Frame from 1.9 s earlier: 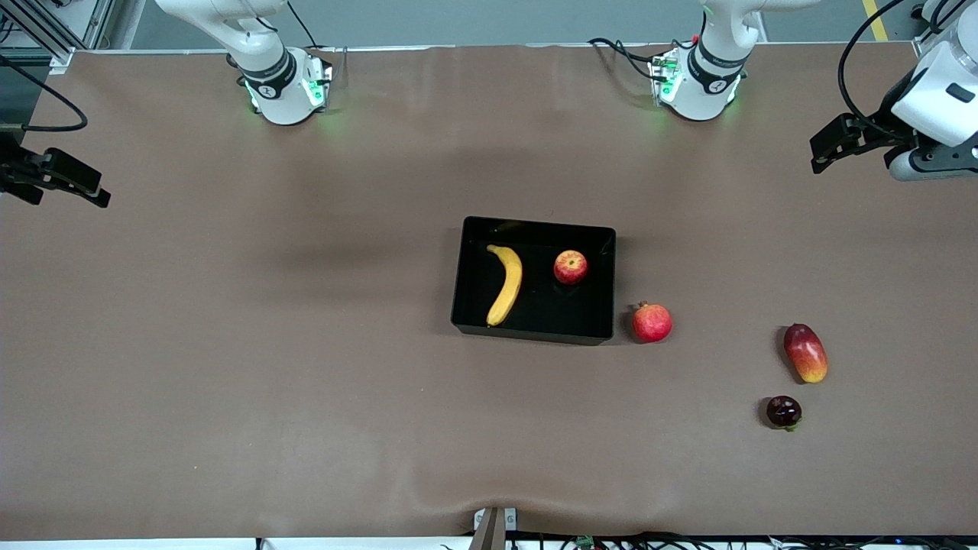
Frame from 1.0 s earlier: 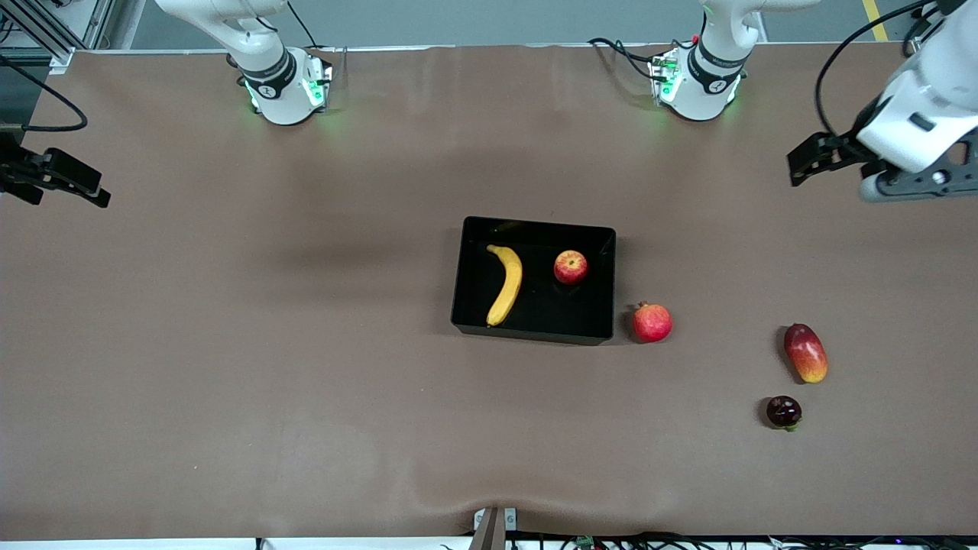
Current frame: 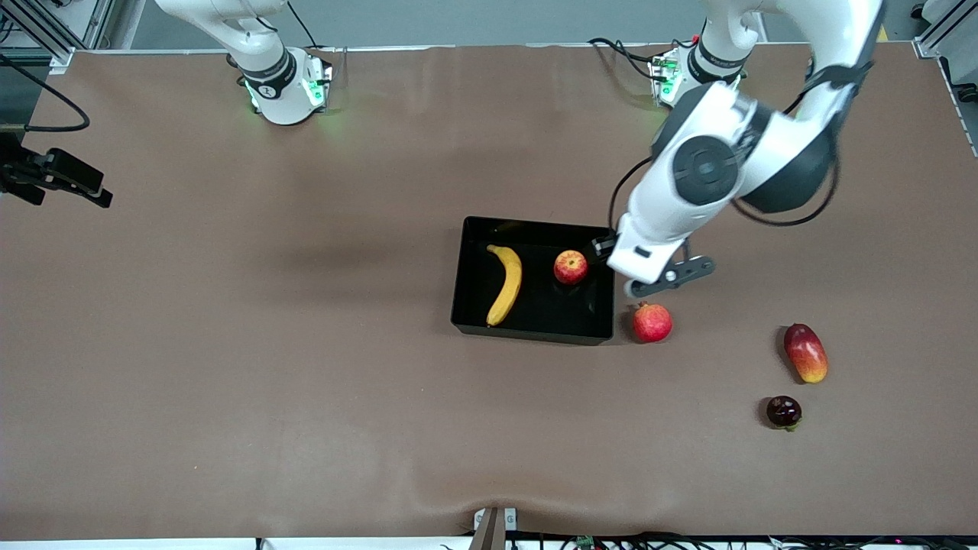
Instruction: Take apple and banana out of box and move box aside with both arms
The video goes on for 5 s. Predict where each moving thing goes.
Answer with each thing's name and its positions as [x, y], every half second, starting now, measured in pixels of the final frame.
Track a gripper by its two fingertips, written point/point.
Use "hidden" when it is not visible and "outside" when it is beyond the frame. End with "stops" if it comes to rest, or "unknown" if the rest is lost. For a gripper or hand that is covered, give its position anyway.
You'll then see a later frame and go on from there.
red-yellow apple: [570, 267] hidden hidden hidden hidden [657, 295] [701, 307] [732, 335] [716, 353] [701, 361] [693, 364]
robot's left gripper: [599, 257]/[646, 241] [562, 277]/[604, 262] [551, 276]/[589, 261] [554, 272]/[590, 257] [554, 279]/[583, 267] [596, 297]/[630, 281] [703, 314]/[738, 300] [729, 342]/[761, 329] [714, 360]/[744, 348] [678, 362]/[708, 353] [675, 370]/[713, 357]

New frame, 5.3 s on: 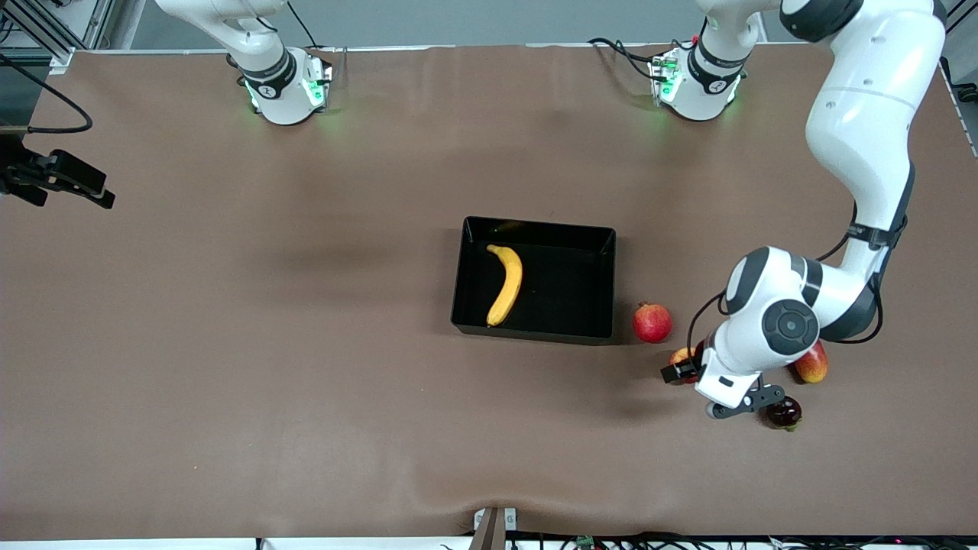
yellow banana: [507, 284] [507, 284] [507, 284] [507, 284] [507, 288] [506, 295] [505, 301] [544, 309] [613, 316] [692, 326] [744, 337]
robot's left gripper: [671, 374]/[712, 361] [589, 329]/[634, 320] [512, 281]/[555, 276] [496, 282]/[537, 279] [497, 287]/[528, 285] [506, 289]/[521, 288] [503, 299]/[519, 298] [517, 297]/[534, 296] [600, 311]/[620, 310] [701, 325]/[721, 325] [751, 339]/[769, 340]
robot's right gripper: [47, 200]/[109, 202] [47, 200]/[109, 202] [47, 200]/[110, 202] [51, 201]/[114, 203] [52, 201]/[114, 203] [52, 201]/[114, 203] [52, 201]/[114, 203] [52, 202]/[114, 203] [52, 202]/[114, 203] [59, 204]/[121, 205] [151, 241]/[211, 232]

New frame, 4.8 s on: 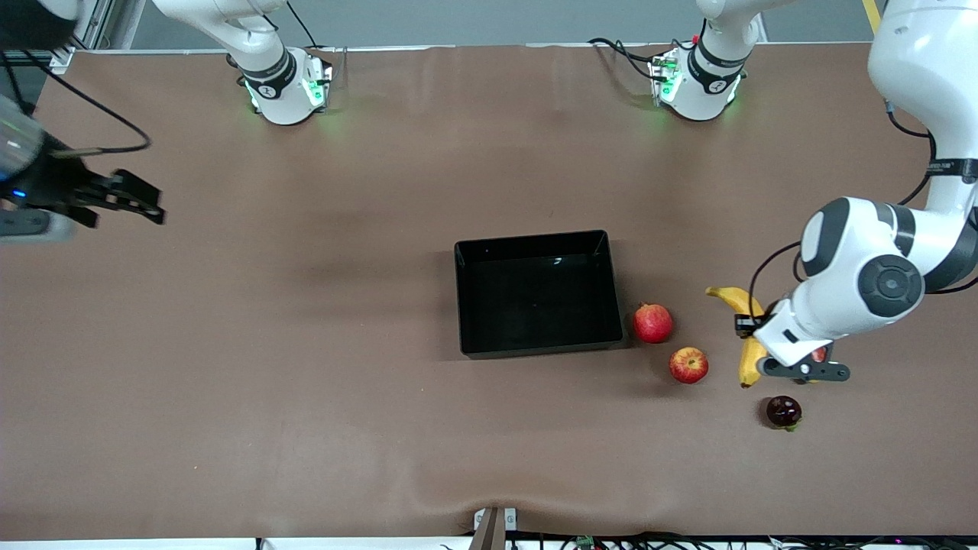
black box: [538, 293] [538, 293] [538, 293] [538, 293] [538, 293] [538, 293] [538, 293] [509, 301] [418, 334] [297, 353] [230, 346]
robot's left gripper: [744, 333]/[763, 334] [744, 342]/[760, 344] [738, 345]/[759, 347] [752, 350]/[798, 355] [805, 323]/[863, 325] [839, 278]/[904, 276] [853, 229]/[922, 224] [834, 190]/[902, 184] [833, 179]/[900, 173] stops
robot's right gripper: [99, 222]/[161, 219] [247, 263]/[303, 246] [398, 254]/[447, 245] [434, 264]/[478, 259] [433, 289]/[475, 276] [442, 299]/[482, 286] [457, 296]/[469, 293] [448, 296]/[450, 296] [336, 324]/[338, 324] [226, 337]/[228, 337] [143, 327]/[145, 327]

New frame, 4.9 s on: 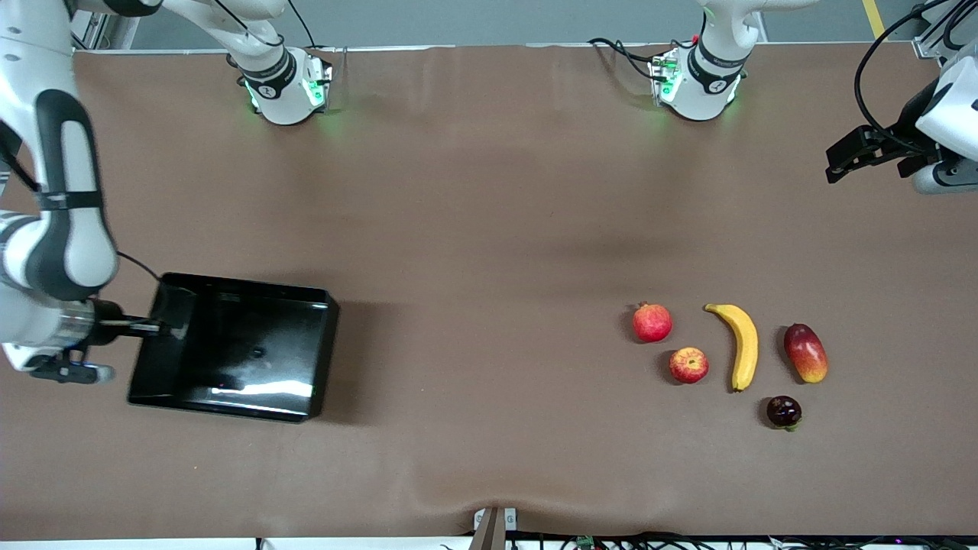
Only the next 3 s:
black box: [234, 347] [221, 343] [209, 339] stops
robot's right gripper: [165, 329]/[167, 330] [123, 323]/[125, 323] [130, 326]/[134, 326] [103, 334]/[136, 333] [83, 320]/[133, 317] [56, 233]/[116, 232] [44, 194]/[104, 197]

